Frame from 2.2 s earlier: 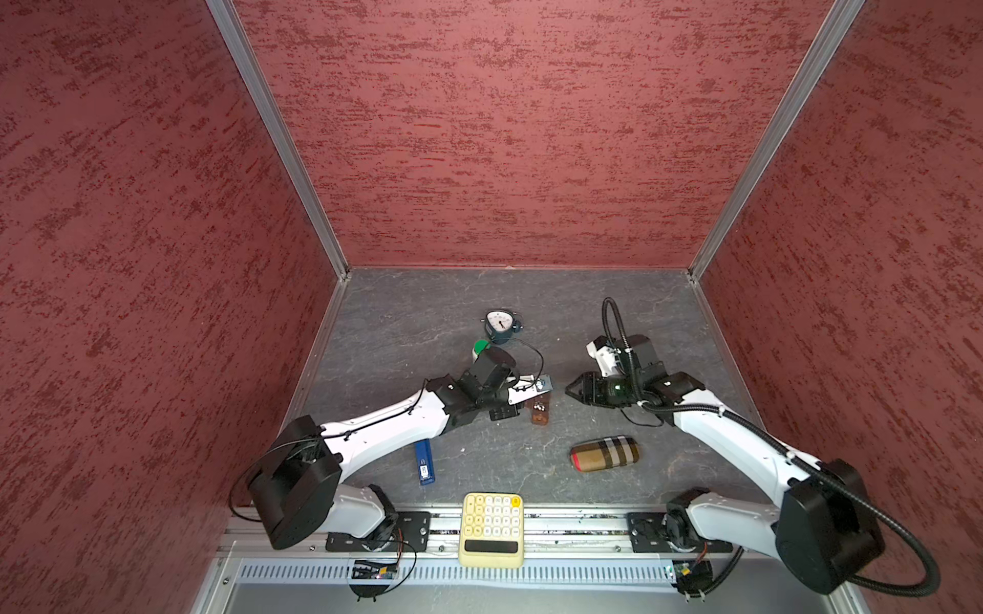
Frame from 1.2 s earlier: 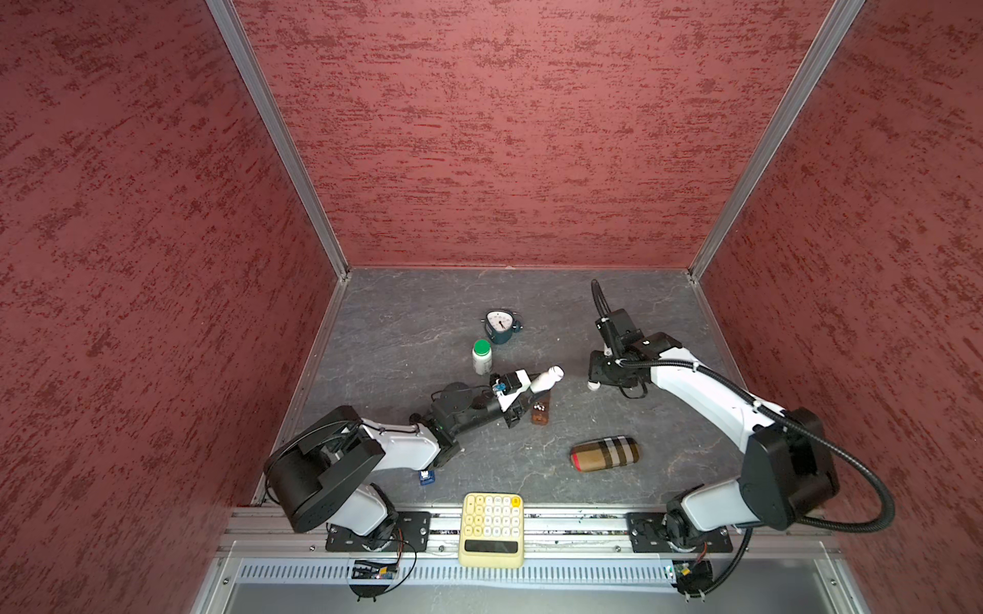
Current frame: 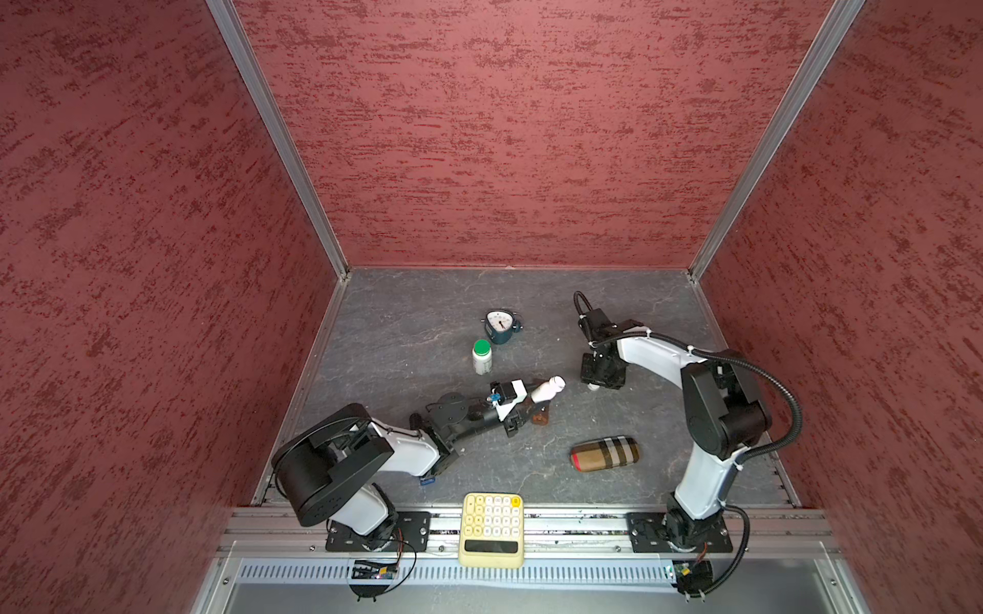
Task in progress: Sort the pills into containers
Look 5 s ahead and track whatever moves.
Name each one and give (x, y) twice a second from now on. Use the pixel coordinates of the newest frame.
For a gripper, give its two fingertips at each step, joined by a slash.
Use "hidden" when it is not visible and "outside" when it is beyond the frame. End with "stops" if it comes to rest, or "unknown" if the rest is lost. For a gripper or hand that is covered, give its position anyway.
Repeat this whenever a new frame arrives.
small white pill bottle: (548, 390) (548, 390) (548, 390) (548, 390) (554, 383) (560, 376) stops
white bottle cap: (594, 385) (594, 385) (594, 385) (594, 384) (591, 375) (587, 366) (582, 363) (579, 367) stops
robot's left gripper: (542, 386)/(549, 400) (542, 386)/(549, 400) (542, 385)/(548, 400) (541, 385)/(547, 399) (544, 376)/(549, 390) (555, 369)/(560, 383) stops
robot's right gripper: (589, 382)/(606, 385) (591, 380)/(604, 383) (591, 382)/(603, 384) (591, 380)/(602, 382) (595, 340)/(606, 342) (586, 349)/(595, 352) (582, 358)/(591, 361) (576, 363)/(586, 366) (572, 367)/(581, 370) stops

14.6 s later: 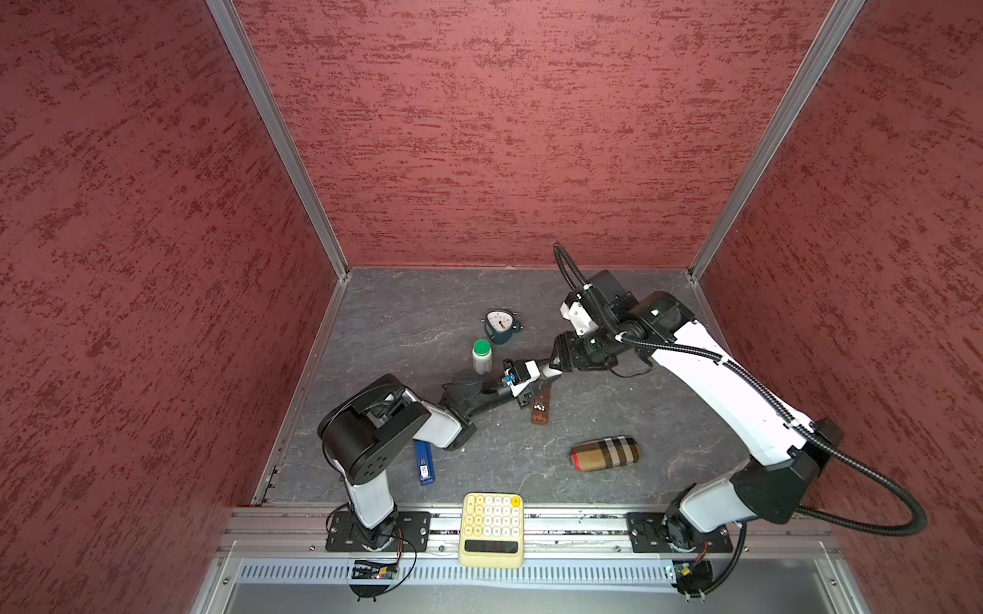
small white pill bottle: (555, 368) (555, 367) (556, 368) (555, 367) (555, 365) (554, 366) (555, 363) (560, 354) (565, 345) (573, 341) (585, 344)
robot's left gripper: (553, 360)/(559, 374) (553, 360)/(559, 374) (553, 360)/(559, 374) (552, 359)/(558, 373) (551, 359)/(558, 373) (551, 360)/(558, 373) (548, 352)/(562, 380) (539, 355)/(555, 386) (512, 353)/(533, 381) (474, 355)/(495, 369) (469, 373)/(487, 381)
robot's right gripper: (550, 365)/(573, 364) (551, 349)/(579, 347) (545, 353)/(568, 351) (553, 364)/(572, 362) (559, 362)/(571, 361) (558, 361)/(571, 361) (560, 360)/(573, 360) (571, 346)/(583, 345) (569, 334)/(581, 333) (577, 335)/(587, 334) (586, 338)/(597, 337)

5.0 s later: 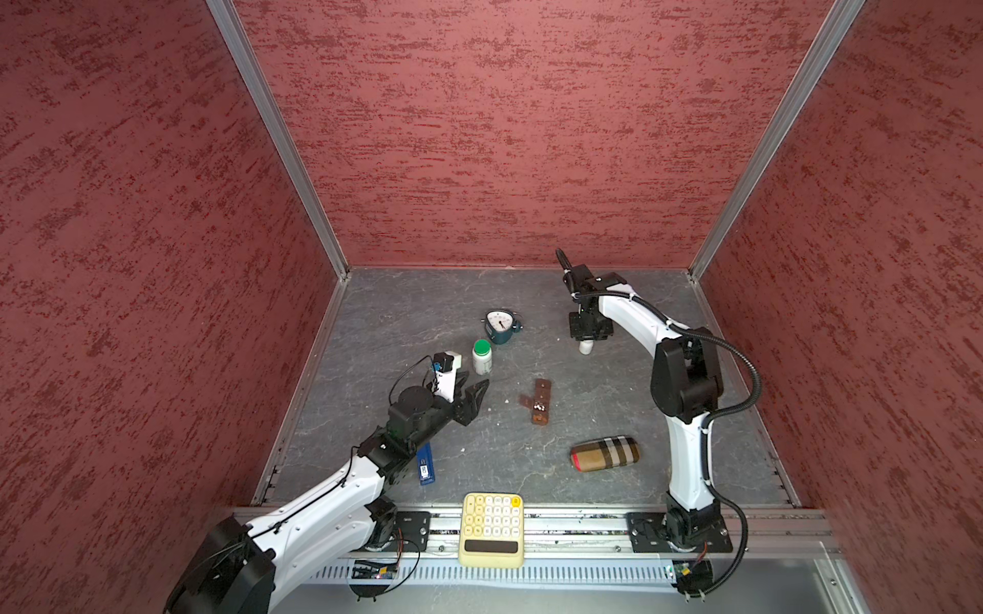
robot's left gripper: (469, 374)/(487, 382) (472, 378)/(490, 384) (482, 385)/(496, 389) (497, 394)/(502, 396) (511, 397)/(511, 397) (526, 398)/(526, 398) (534, 402)/(537, 403) stops
robot's right gripper: (585, 338)/(597, 337) (583, 338)/(605, 338) (593, 321)/(615, 324) (566, 393)/(580, 397) (556, 399)/(562, 401) (557, 407)/(563, 409) (556, 401)/(566, 405) (551, 400)/(564, 404) (549, 403)/(561, 407) (547, 404)/(556, 407) (544, 405)/(551, 407)

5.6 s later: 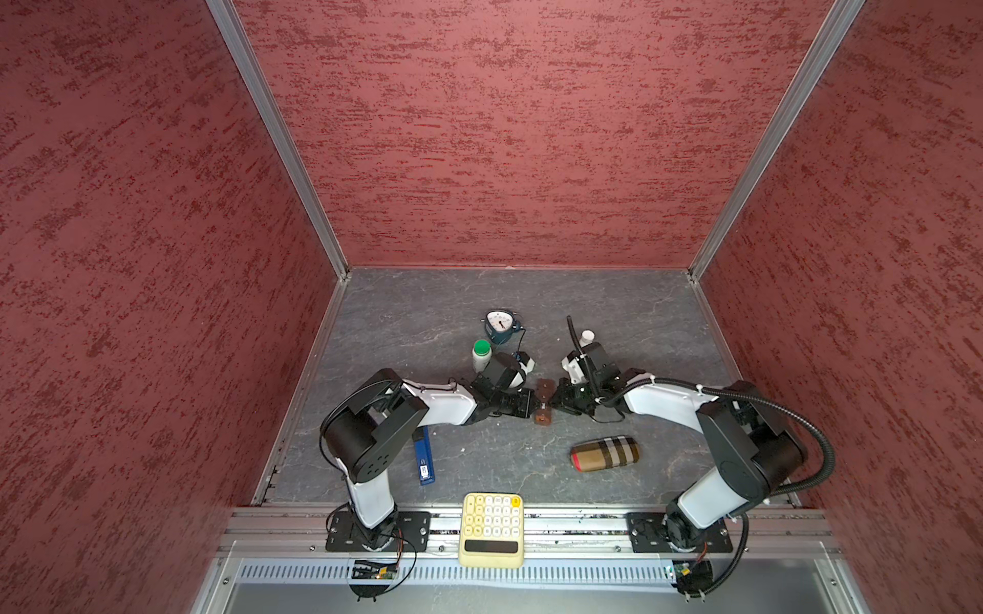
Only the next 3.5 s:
robot's left gripper: (537, 406)/(540, 406) (537, 405)/(542, 406) (509, 359)/(520, 362) (385, 345)/(408, 337) (350, 370)/(379, 357) (345, 374)/(383, 358) (380, 348)/(418, 344) (378, 342)/(415, 338)
robot's right gripper: (547, 406)/(550, 407) (550, 403)/(556, 405) (585, 350)/(594, 352) (651, 324)/(668, 332) (666, 341)/(690, 354) (663, 353)/(692, 364) (654, 340)/(688, 350) (651, 340)/(687, 349)

